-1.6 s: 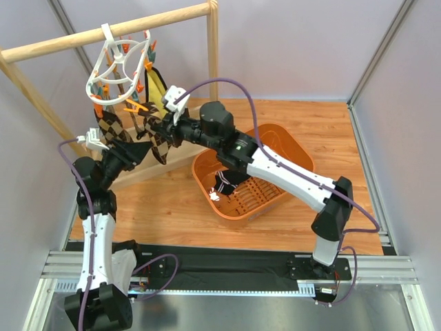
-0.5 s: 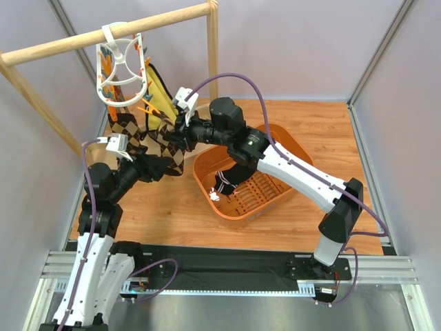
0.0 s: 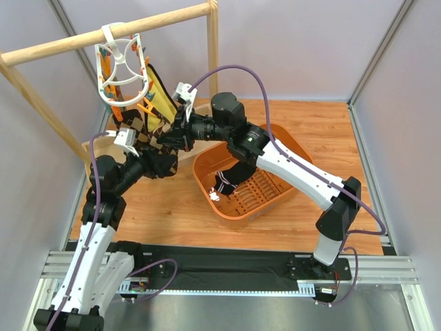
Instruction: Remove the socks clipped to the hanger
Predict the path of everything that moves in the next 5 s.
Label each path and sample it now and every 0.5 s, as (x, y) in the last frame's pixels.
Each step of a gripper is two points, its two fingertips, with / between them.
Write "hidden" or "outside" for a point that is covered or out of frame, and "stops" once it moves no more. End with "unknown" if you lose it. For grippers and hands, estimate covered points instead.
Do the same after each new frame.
dark brown argyle sock: (163, 146) (165, 148) (166, 150) (165, 149) (165, 152) (165, 152) (167, 159) (170, 169) (172, 172) (202, 168) (228, 163)
robot's left gripper: (164, 153)/(176, 155) (172, 145)/(175, 146) (176, 146)/(176, 146) (178, 148)/(178, 148) (179, 152)/(179, 152) (179, 153)/(179, 153) (180, 157)/(180, 157) (180, 162)/(180, 162) (180, 162)/(180, 162) (218, 164)/(218, 164) (236, 148)/(252, 155)
robot's right gripper: (157, 140)/(157, 140) (156, 140)/(156, 139) (150, 117)/(158, 105) (144, 114)/(153, 102) (134, 118)/(140, 105) (134, 105)/(135, 102) (134, 106)/(135, 102) (134, 105)/(135, 102) (146, 115)/(154, 104) (229, 106)/(250, 97) (256, 114)/(282, 108)

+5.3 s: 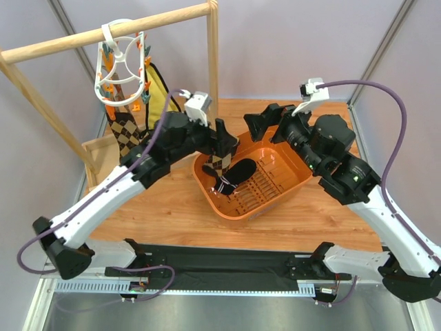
yellow cloth with black trim: (162, 105) (162, 105) (162, 105) (162, 105) (162, 104) (160, 102) (155, 101) stops
dark brown argyle sock: (220, 160) (216, 185) stops
dark brown argyle sock: (127, 140) (127, 140) (127, 140) (127, 140) (129, 139) (133, 149) (145, 144) (149, 146) stops
beige and orange argyle sock: (122, 105) (122, 105) (122, 105) (122, 105) (122, 105) (124, 106) (123, 117) (126, 118) stops
beige and orange argyle sock: (118, 92) (118, 92) (118, 92) (118, 92) (118, 92) (118, 92) (109, 101) stops
robot's left gripper: (217, 133)/(236, 139) (217, 144)/(234, 149) (107, 123)/(130, 116) (77, 136)/(93, 121) (98, 124)/(109, 112) (112, 113)/(123, 110) (120, 102)/(128, 107) (120, 100)/(128, 106) (128, 105)/(138, 108) (129, 103)/(137, 105) (134, 103)/(134, 103)
robot's right gripper: (245, 115)/(272, 111) (244, 116)/(271, 112) (205, 134)/(227, 124) (142, 142)/(152, 127) (129, 144)/(133, 133) (136, 143)/(136, 143) (147, 140)/(147, 140) (152, 142)/(152, 142) stops

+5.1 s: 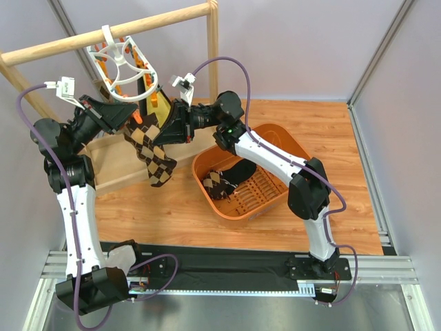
yellow cloth with black trim: (155, 101) (156, 104) (156, 106) (155, 108) (154, 105) (154, 104) (154, 105) (153, 105) (153, 103) (148, 103) (142, 105)
dark brown argyle sock: (150, 148) (159, 161) (192, 163) (231, 176) (244, 189) stops
beige and orange argyle sock: (127, 121) (130, 125) (132, 128) (134, 129) (134, 127) (133, 126) (134, 127) (135, 127) (144, 131) (154, 134) (160, 140)
beige and orange argyle sock: (112, 102) (112, 103) (114, 104) (113, 107) (113, 108) (114, 108) (114, 108) (114, 108) (116, 110) (116, 115) (118, 118)
robot's left gripper: (135, 103)/(135, 103) (135, 103)/(135, 103) (135, 105)/(135, 105) (131, 106)/(137, 107) (126, 122)/(137, 118) (101, 139)/(113, 127) (105, 122)/(114, 112) (116, 113)/(125, 109) (137, 110)/(142, 110) (146, 123)/(152, 126) (130, 126)/(141, 124)
robot's right gripper: (152, 141)/(152, 141) (154, 147)/(154, 147) (190, 140)/(190, 140) (243, 151)/(243, 151) (253, 146)/(263, 145) (187, 140)/(202, 130) (153, 141)/(162, 127) (141, 144)/(147, 130) (143, 142)/(144, 140) (163, 152)/(163, 152) (171, 165)/(171, 165)

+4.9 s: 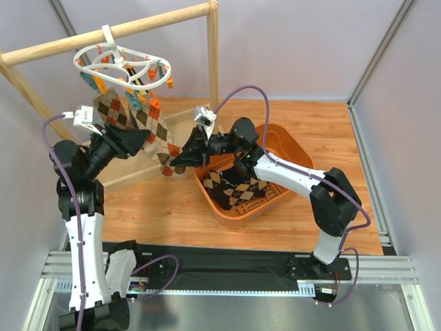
beige and orange argyle sock: (116, 117) (122, 121) stops
robot's left gripper: (139, 130)/(148, 129) (100, 108)/(113, 104) (118, 108)/(126, 104) (115, 98)/(123, 96) (116, 94)/(125, 94) (125, 90)/(131, 91) (128, 88)/(133, 88) (132, 85)/(137, 86) (133, 84)/(139, 85) stops
robot's right gripper: (170, 162)/(170, 162) (174, 172)/(174, 172) (174, 172)/(174, 172) (163, 158)/(163, 158) stops

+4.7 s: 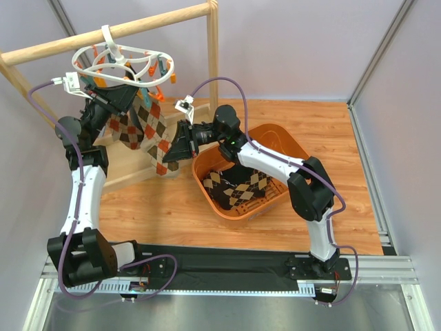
yellow cloth with black trim: (140, 108) (143, 110) (144, 110) (143, 110) (145, 112) (144, 112) (144, 112) (139, 116) (137, 116) (129, 125) (127, 119)
beige and orange argyle sock: (156, 137) (167, 151) (194, 158) (247, 155) (251, 178) stops
beige and orange argyle sock: (124, 123) (124, 122) (123, 120) (119, 117) (120, 119) (122, 119) (123, 118) (139, 121) (150, 120) (153, 120) (154, 127)
robot's left gripper: (135, 83)/(138, 83) (136, 83)/(138, 84) (134, 92)/(141, 92) (132, 116)/(142, 115) (104, 135)/(116, 127) (107, 117)/(119, 111) (117, 108)/(117, 108) (136, 110)/(136, 110) (154, 116)/(154, 116) (160, 116)/(160, 116) (142, 117)/(153, 114)
robot's right gripper: (162, 159)/(162, 159) (162, 159)/(162, 159) (185, 156)/(185, 156) (230, 146)/(230, 146) (237, 167)/(251, 164) (236, 162)/(254, 157) (220, 161)/(237, 152) (180, 154)/(195, 142) (158, 156)/(172, 141) (158, 141)/(161, 139) (159, 143)/(159, 143)

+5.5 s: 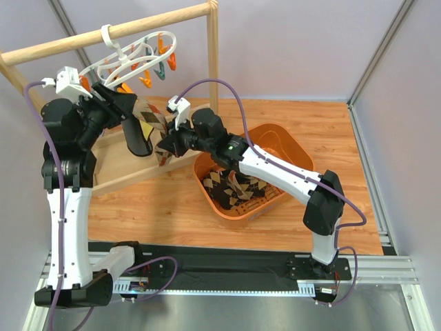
beige and orange argyle sock: (156, 128) (155, 128) (155, 128) (156, 129) (159, 138) (165, 147) (230, 144) (244, 175) stops
robot's left gripper: (122, 101)/(134, 94) (117, 100)/(128, 91) (120, 90)/(130, 82) (119, 90)/(128, 82) (125, 84)/(125, 84) (124, 85)/(127, 82) (128, 119)/(139, 111) (155, 156)/(165, 154) (171, 171)/(183, 178) (187, 176)/(196, 192) (174, 177)/(187, 194)
robot's right gripper: (159, 144)/(159, 144) (158, 143)/(158, 143) (158, 143)/(158, 143) (158, 143)/(158, 143) (159, 145)/(159, 145) (161, 146)/(161, 146) (223, 144)/(223, 144) (239, 163)/(251, 159) (264, 167)/(290, 164) (283, 186)/(305, 183) (281, 191)/(302, 186)

